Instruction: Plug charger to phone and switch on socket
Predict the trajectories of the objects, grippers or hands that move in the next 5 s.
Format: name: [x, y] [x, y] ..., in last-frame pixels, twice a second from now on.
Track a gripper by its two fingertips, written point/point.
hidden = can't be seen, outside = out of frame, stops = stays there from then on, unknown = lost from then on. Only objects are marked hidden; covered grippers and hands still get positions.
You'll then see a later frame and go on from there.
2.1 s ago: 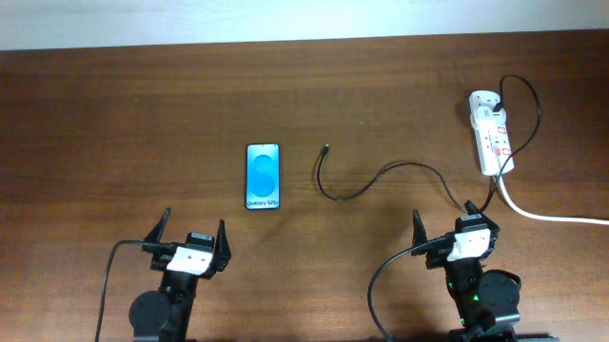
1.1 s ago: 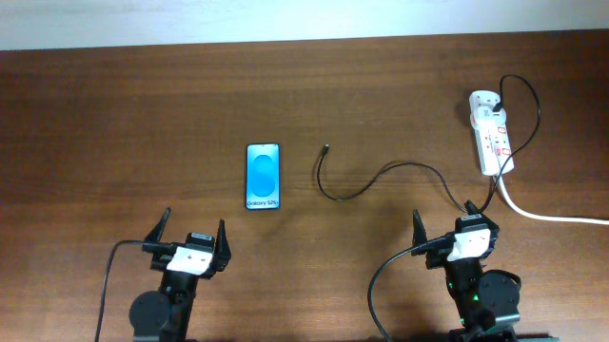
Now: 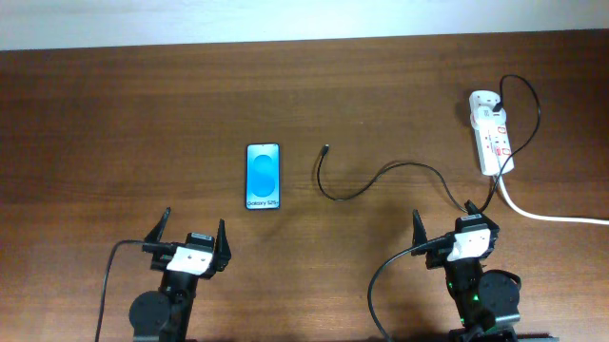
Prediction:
robot's left gripper: [168, 211]/[219, 222] [168, 211]/[219, 222] [157, 191]/[212, 201] [191, 139]/[237, 153] [255, 154]/[291, 165] [236, 169]/[277, 168] [243, 170]/[284, 169] [243, 170]/[284, 170] [243, 172]/[284, 170] stops

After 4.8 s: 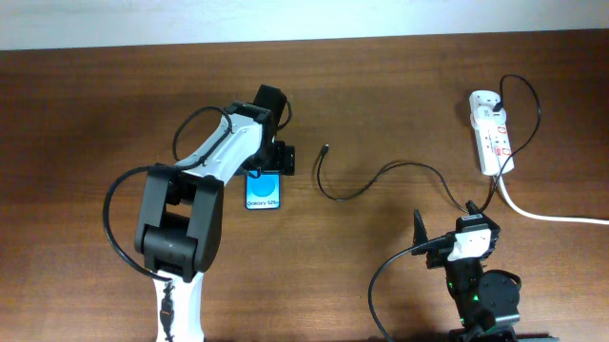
blue-screen smartphone: [263, 176] [265, 176] [264, 177] [266, 147] [272, 135] [278, 145] [281, 137] [281, 125] [281, 123] [279, 130] [289, 148]
robot's left gripper: [244, 173]/[284, 173] [248, 174]/[281, 174] [247, 174]/[279, 174] [249, 143]/[282, 143] [255, 133]/[287, 119] [259, 154]/[286, 131] [274, 153]/[297, 123] [275, 139]/[289, 103] [279, 139]/[291, 101] [278, 144]/[291, 106] [274, 162]/[294, 131]
robot's right gripper: [417, 211]/[466, 202] [417, 211]/[466, 202] [417, 211]/[466, 202] [417, 211]/[466, 202] [417, 211]/[466, 202] [415, 210]/[465, 200] [399, 216]/[444, 198] [392, 218]/[433, 202] [377, 183]/[414, 171] [354, 190]/[379, 181] [363, 157]/[381, 168]

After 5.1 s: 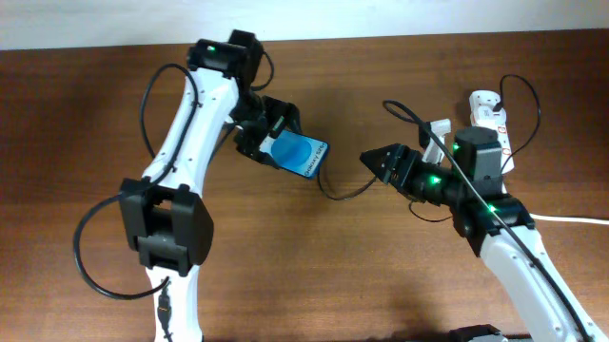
blue-screen smartphone: [292, 152] [298, 154] [311, 165] [318, 169] [320, 168] [322, 167] [325, 165] [329, 164] [343, 155] [369, 137] [373, 113]
robot's left gripper: [279, 166]/[299, 136] [283, 170]/[301, 140] [293, 176]/[313, 147] [305, 179]/[326, 150] [306, 179]/[327, 150] [306, 179]/[327, 150] [307, 178]/[328, 149] [305, 183]/[332, 145] [309, 170]/[342, 135] [334, 137]/[358, 120] [312, 122]/[331, 101]
robot's right gripper: [361, 157]/[378, 170] [344, 155]/[361, 167] [323, 166]/[338, 176] [325, 168]/[336, 175] [324, 167]/[331, 172] [326, 168]/[329, 170] [328, 168]/[329, 168] [334, 165]/[335, 165] [347, 159]/[348, 159] [378, 140]/[378, 141] [389, 120]/[389, 121]

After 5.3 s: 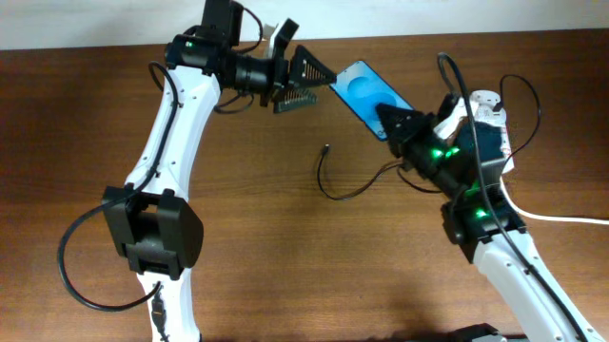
blue-screen smartphone: [372, 99] [361, 88] [355, 79] [352, 78] [352, 76] [352, 75] [327, 86] [296, 104] [272, 123] [265, 135] [264, 136]
robot's left gripper: [316, 97]/[335, 77] [331, 78]/[351, 48] [334, 70]/[349, 39] [347, 70]/[360, 46] [349, 61]/[353, 54] [350, 57]/[351, 57] [329, 65]/[329, 64] [281, 93]/[282, 92] [283, 114]/[284, 114] [272, 122]/[272, 122] [272, 120]/[272, 119]
robot's right gripper: [379, 108]/[379, 109] [371, 88]/[370, 89] [360, 89]/[360, 90] [350, 94]/[350, 94] [352, 88]/[352, 89] [355, 83]/[352, 90] [356, 79]/[356, 101] [355, 121]/[379, 146] [335, 150]/[359, 167] [332, 154]/[354, 170] [323, 153]/[342, 164]

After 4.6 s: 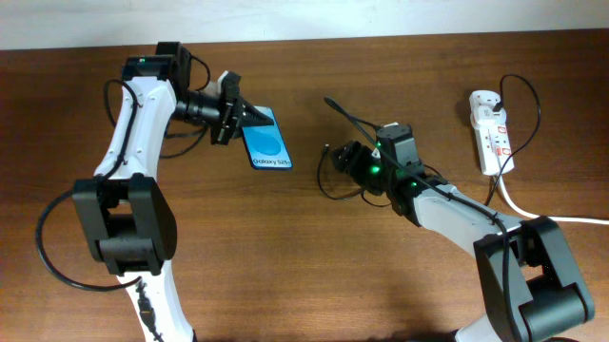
black charging cable: [434, 169] [434, 169] [434, 169] [434, 169] [434, 169] [434, 169] [434, 169] [432, 169] [436, 164] [441, 158] [445, 152]
robot's right gripper: [332, 153]/[353, 168] [321, 152]/[339, 162] [313, 161]/[328, 170] [308, 153]/[321, 162] [312, 160]/[316, 163] [325, 157]/[331, 162] [311, 154]/[322, 160] [306, 152]/[316, 158] [309, 157]/[312, 160] [310, 153]/[310, 153] [346, 127]/[346, 127]

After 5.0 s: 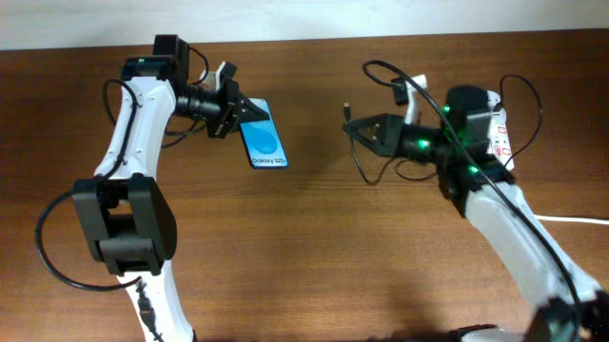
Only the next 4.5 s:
blue-screen smartphone: [263, 133] [288, 112] [294, 91] [302, 68] [303, 65] [308, 65] [310, 66] [308, 66] [304, 65] [303, 68]
black charging cable: [445, 152] [445, 163] [422, 163] [421, 154] [428, 150] stops
robot's left gripper: [267, 119]/[268, 118] [296, 92]/[296, 92] [304, 70]/[304, 69] [311, 47]/[311, 46] [311, 43]/[311, 43] [316, 43]/[316, 43] [318, 44]/[318, 43] [316, 43]/[316, 43] stops
robot's right gripper: [346, 127]/[346, 127] [349, 173]/[349, 173] [303, 178]/[303, 178] [302, 142]/[302, 142] [317, 133]/[317, 133] [316, 135]/[316, 135] stops

